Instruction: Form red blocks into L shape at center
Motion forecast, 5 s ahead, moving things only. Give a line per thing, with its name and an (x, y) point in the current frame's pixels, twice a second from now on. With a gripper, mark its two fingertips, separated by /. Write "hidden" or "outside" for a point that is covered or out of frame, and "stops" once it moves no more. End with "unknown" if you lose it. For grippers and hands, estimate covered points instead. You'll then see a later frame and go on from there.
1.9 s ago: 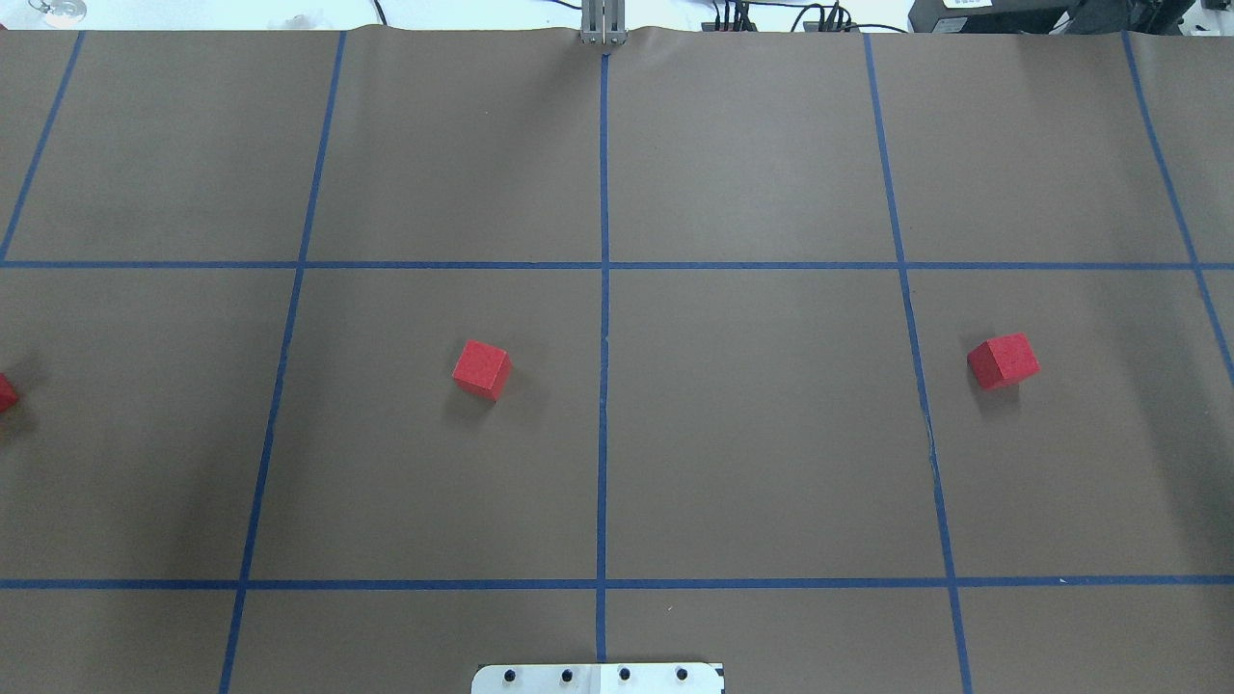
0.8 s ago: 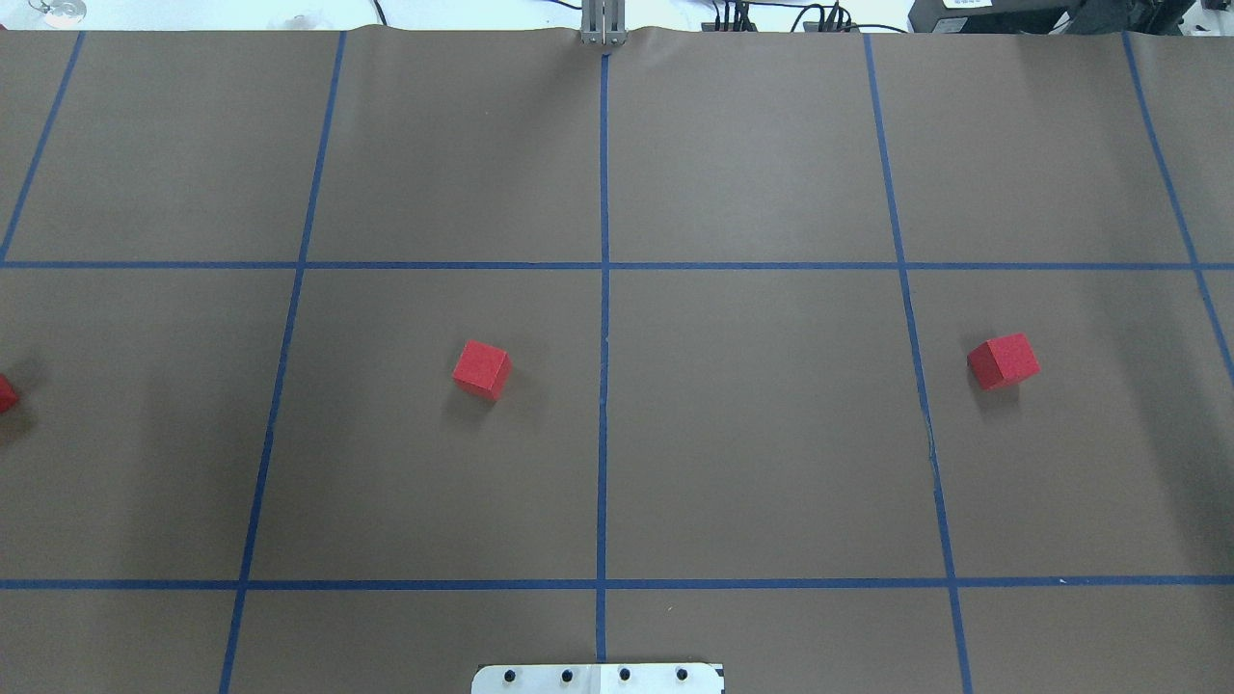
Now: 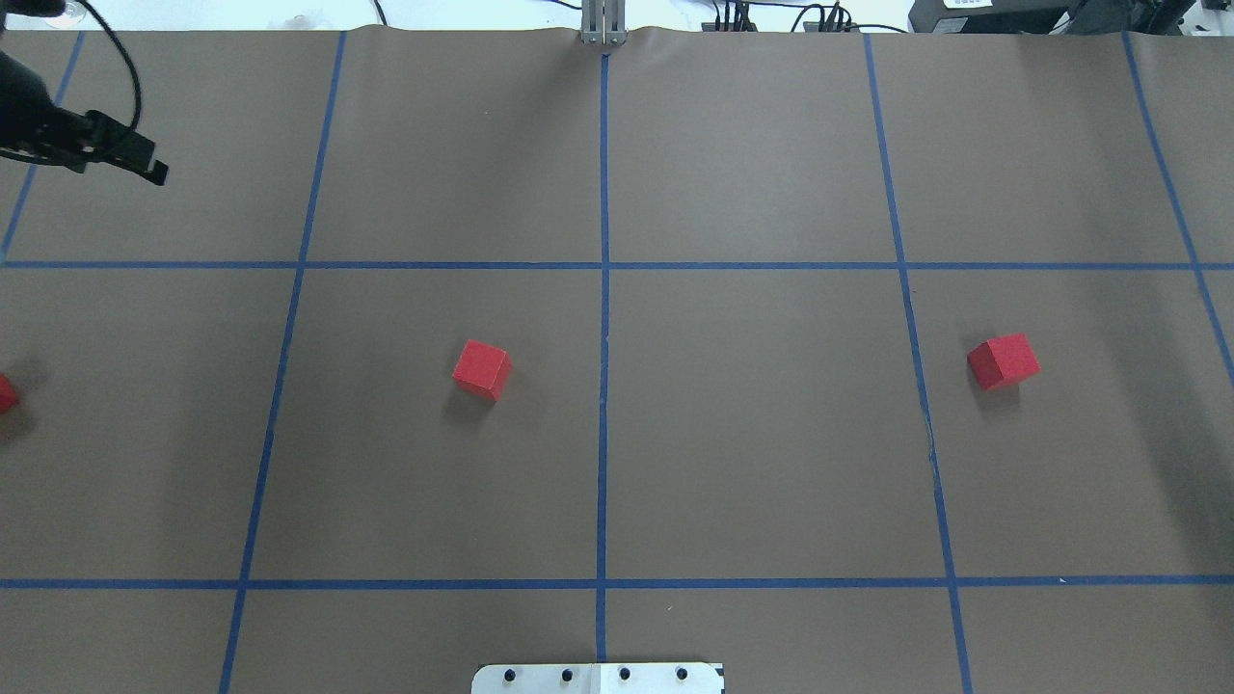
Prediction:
red cube: (482, 368) (482, 368) (482, 368) (482, 368) (482, 368) (487, 368) (527, 335) (568, 305) (591, 300) (593, 311) (594, 317)
robot's left gripper: (181, 190)/(256, 193) (342, 282)/(416, 284) (436, 335)/(507, 345) (442, 349)/(511, 361) (445, 368)/(512, 381) (458, 371)/(508, 380) (489, 345)/(529, 351) (547, 305)/(588, 307) (574, 300)/(614, 301) (575, 311)/(615, 313) (577, 321)/(616, 320)

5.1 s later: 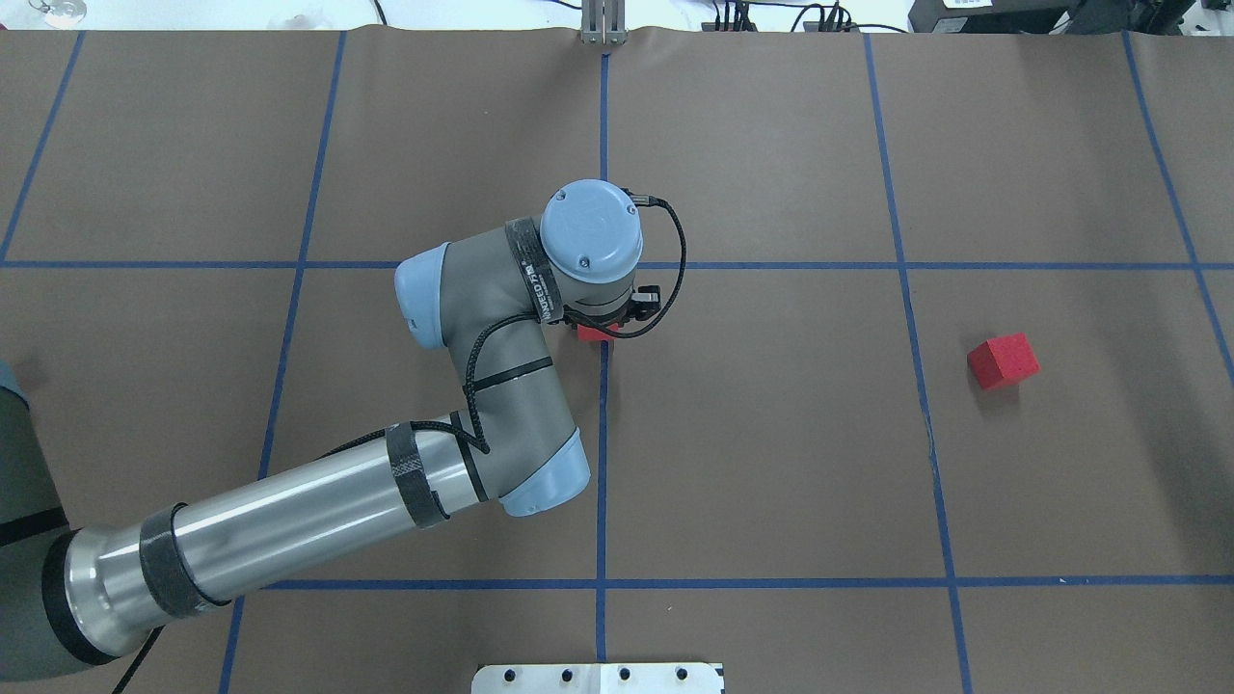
red cube: (1003, 360) (1003, 360) (1003, 360) (1003, 360) (1003, 360) (1003, 360) (1003, 360) (1003, 360) (950, 336) (872, 320) (770, 326)
robot's left gripper: (576, 322)/(616, 321) (568, 319)/(637, 317) (538, 247)/(614, 246) (395, 194)/(473, 200) (352, 188)/(431, 195) (352, 188)/(430, 195) (350, 194)/(428, 200) (350, 195)/(428, 201) (333, 199)/(412, 206) (285, 205)/(365, 211) (236, 213)/(316, 218)
robot's right gripper: outside outside outside (1060, 270)/(1130, 265) (989, 316)/(1059, 309) (974, 351)/(1041, 342) (981, 365)/(1047, 355) (990, 368)/(1028, 362) (945, 349)/(982, 343) (814, 315)/(854, 307) (669, 362)/(712, 354)

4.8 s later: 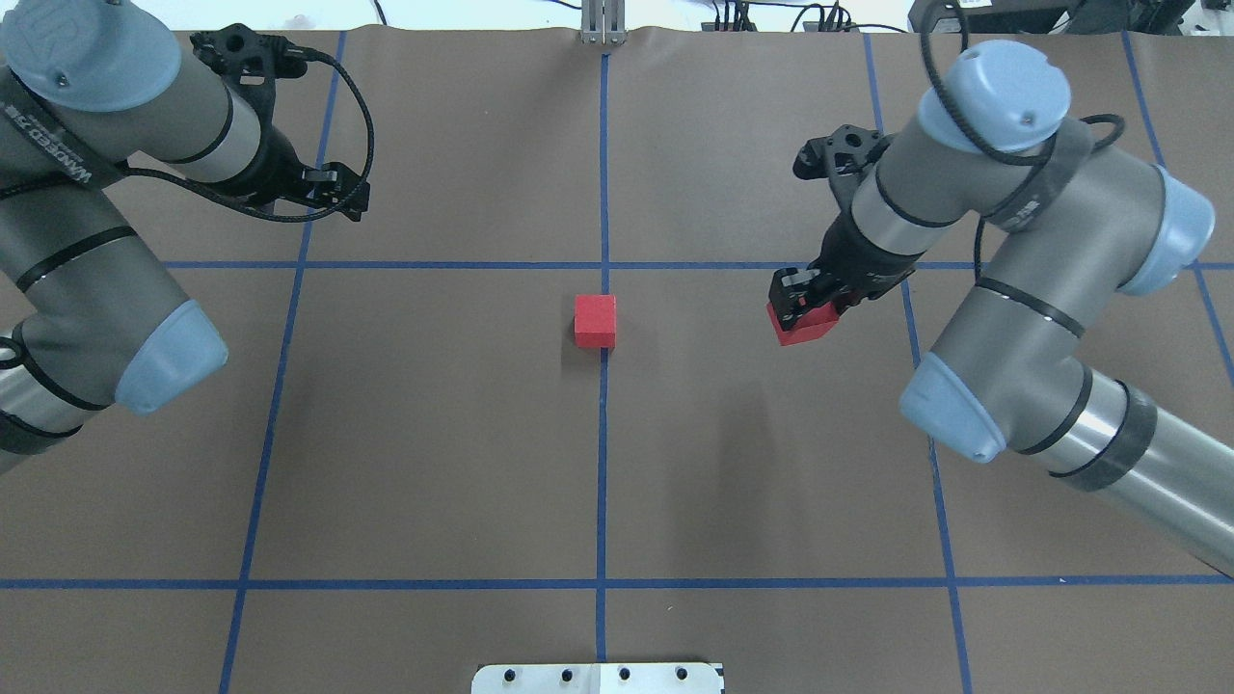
red cube: (804, 316) (720, 340) (637, 365) (596, 372) (596, 363) (599, 355) stops
robot's left gripper: (257, 210)/(337, 215) (215, 222)/(294, 227) (207, 226)/(287, 230) stops
robot's right gripper: (731, 342)/(773, 333) (596, 377)/(640, 371) (576, 378)/(619, 377) (577, 373)/(617, 374) (579, 364)/(619, 365) (582, 357)/(622, 359) stops

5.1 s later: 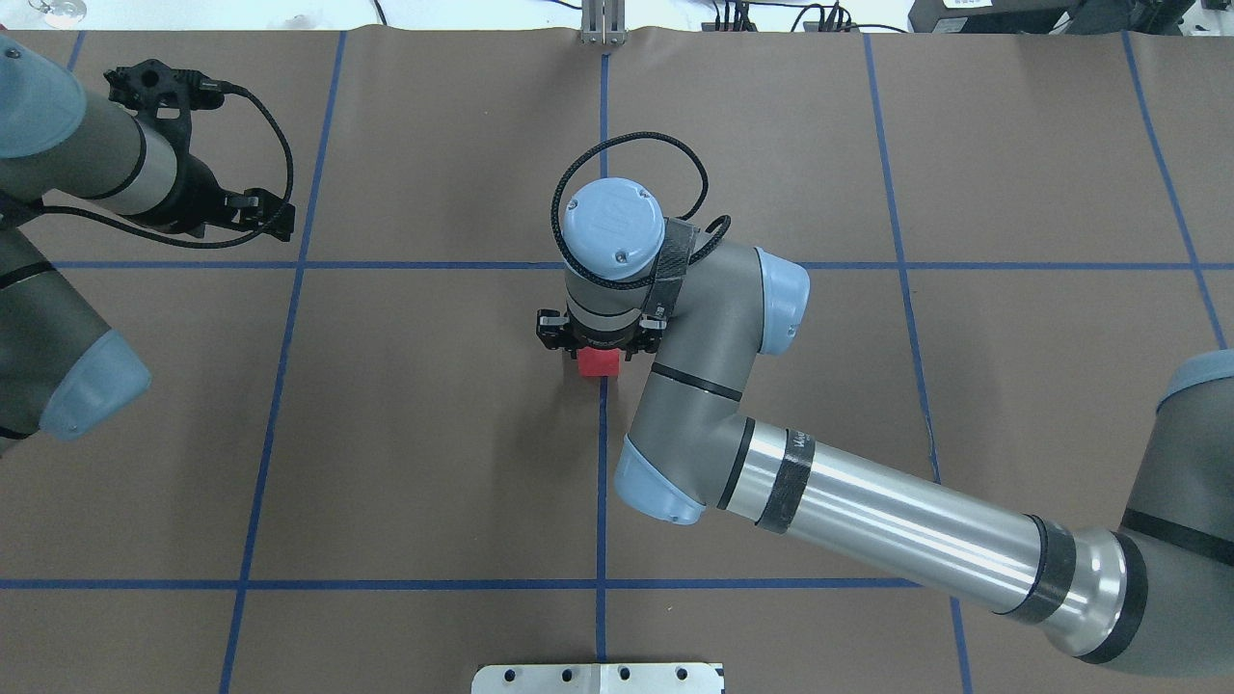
robot's left gripper: (205, 229)/(284, 233) (205, 228)/(284, 232) (156, 245)/(235, 254) (25, 292)/(106, 308) outside/(1, 364) outside outside outside outside outside outside/(4, 366)
robot's right gripper: (579, 349)/(627, 351) (573, 343)/(634, 345) (596, 276)/(670, 283) (749, 203)/(825, 203) (832, 191)/(907, 185) stops

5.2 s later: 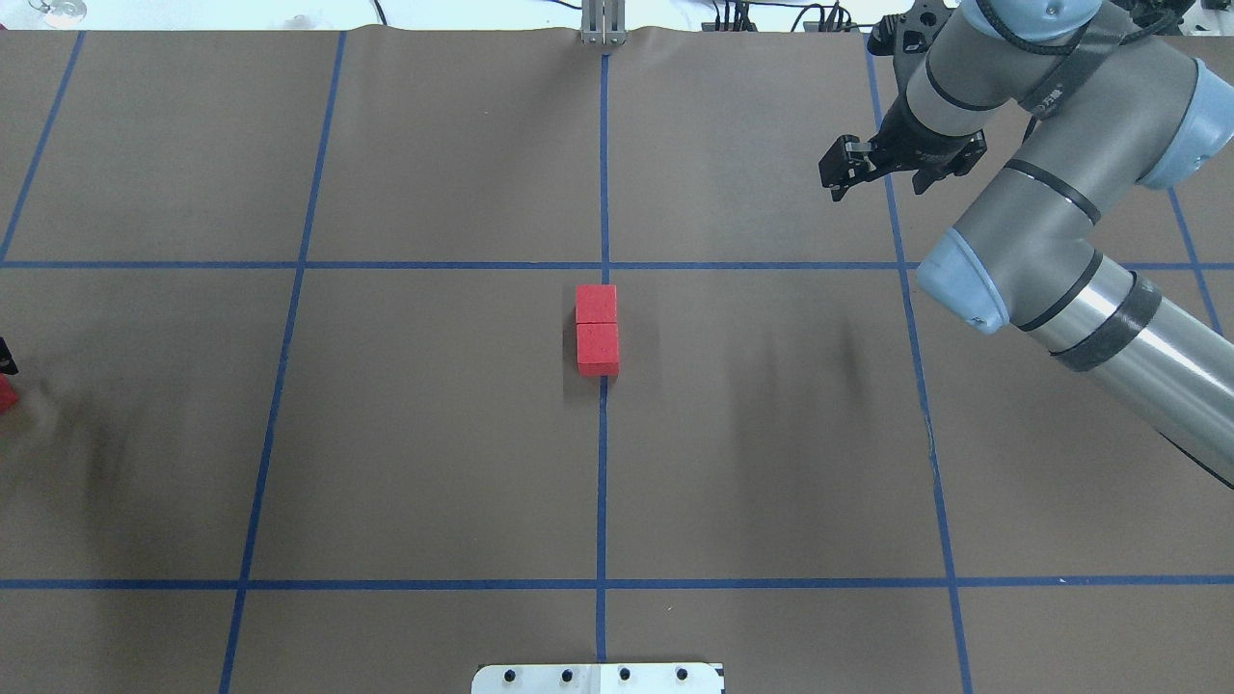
red cube: (2, 393) (2, 393) (2, 393) (3, 391) (12, 366) (53, 305) (163, 258) (290, 247) (395, 271) (471, 304) (496, 293)
robot's left gripper: outside/(8, 372) outside/(3, 378) outside outside outside/(8, 359) (33, 311)/(75, 290) (133, 236)/(170, 208) (265, 239)/(291, 204) (401, 313)/(418, 278) (466, 324)/(476, 291) (483, 314)/(491, 280)
robot's right gripper: (838, 193)/(913, 186) (836, 193)/(912, 186) (834, 191)/(909, 184) (832, 189)/(908, 182) (835, 191)/(911, 184) (837, 193)/(912, 186) (838, 196)/(913, 189) (819, 222)/(894, 214) (824, 226)/(898, 216) (832, 222)/(906, 211) (834, 220)/(908, 208)

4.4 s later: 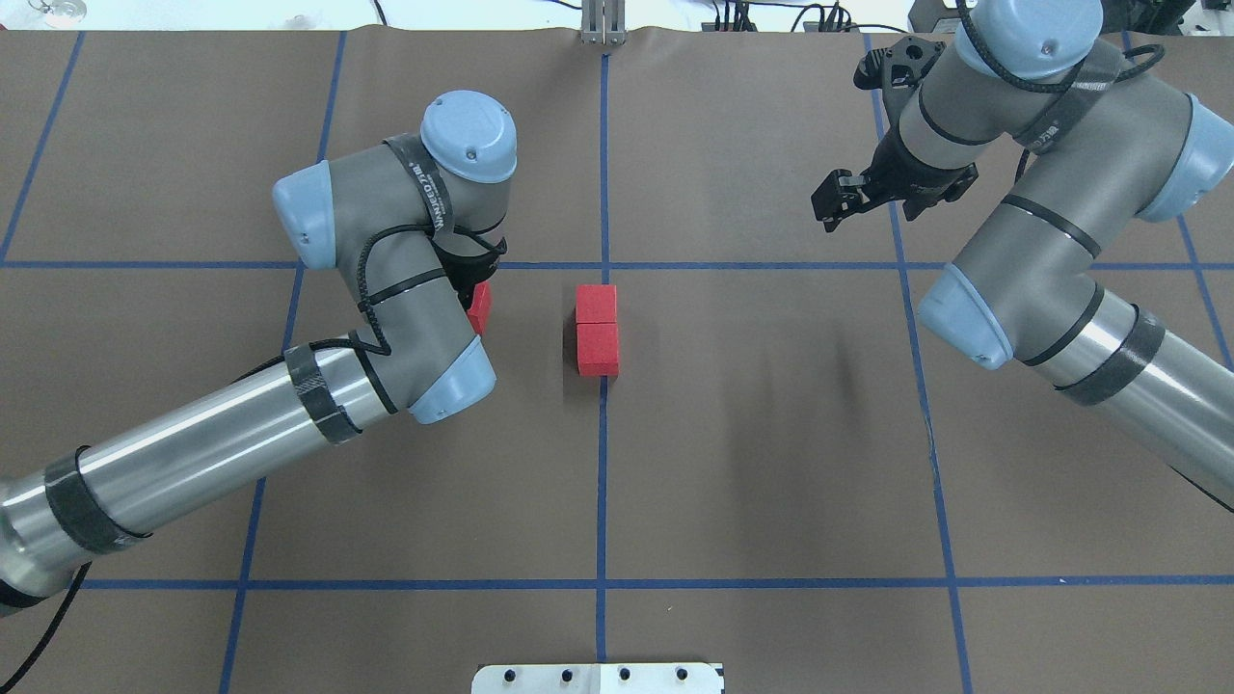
red cube: (465, 307) (490, 296) (516, 285) (535, 282) (543, 296) (547, 304) (549, 306) stops
robot's left gripper: (461, 326)/(472, 292) (477, 317)/(486, 283) (506, 305)/(512, 270) (529, 301)/(533, 266) (536, 316)/(540, 281) (539, 325)/(544, 291) (540, 329)/(545, 294) (542, 330)/(546, 295) stops

